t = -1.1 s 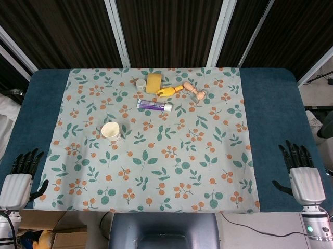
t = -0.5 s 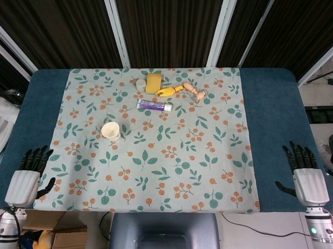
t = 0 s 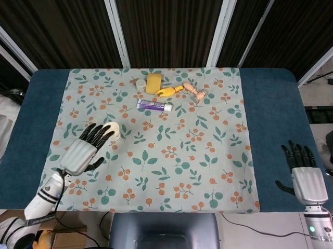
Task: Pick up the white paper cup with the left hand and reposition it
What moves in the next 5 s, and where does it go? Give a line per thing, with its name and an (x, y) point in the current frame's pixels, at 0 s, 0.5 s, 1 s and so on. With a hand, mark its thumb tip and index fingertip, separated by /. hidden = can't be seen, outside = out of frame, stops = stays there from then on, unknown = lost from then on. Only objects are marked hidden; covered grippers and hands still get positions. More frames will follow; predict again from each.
white paper cup: (111, 132) (111, 132) (111, 132) (111, 132) (111, 132) (116, 135) (126, 140) (129, 143) (128, 144) (129, 141) (129, 141)
left robot hand: (103, 158)/(113, 132) (127, 150)/(140, 126) (120, 142)/(134, 122) (116, 141)/(127, 123) (115, 142)/(123, 129) (117, 144)/(125, 129) (124, 147)/(129, 132) (128, 150)/(130, 132) (126, 153)/(131, 129) (127, 150)/(138, 127) (129, 149)/(145, 128)

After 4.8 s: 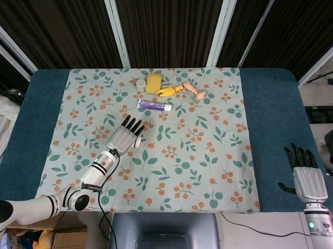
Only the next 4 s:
white paper cup: (129, 141) (129, 141) (129, 141) (130, 141) (141, 138) (133, 142) (130, 147) stops
left robot hand: (129, 148)/(144, 126) (130, 150)/(146, 133) (131, 149)/(145, 133) (132, 148)/(143, 134) (144, 146)/(150, 130) (136, 147)/(139, 131) (135, 151)/(137, 127) (121, 149)/(123, 122) (71, 162)/(77, 137)
right robot hand: (278, 183)/(285, 147) (279, 183)/(285, 148) (277, 182)/(282, 147) (276, 183)/(280, 148) (275, 182)/(280, 147) (274, 185)/(277, 149) (274, 186)/(278, 150) (277, 180)/(281, 144) (278, 181)/(286, 145)

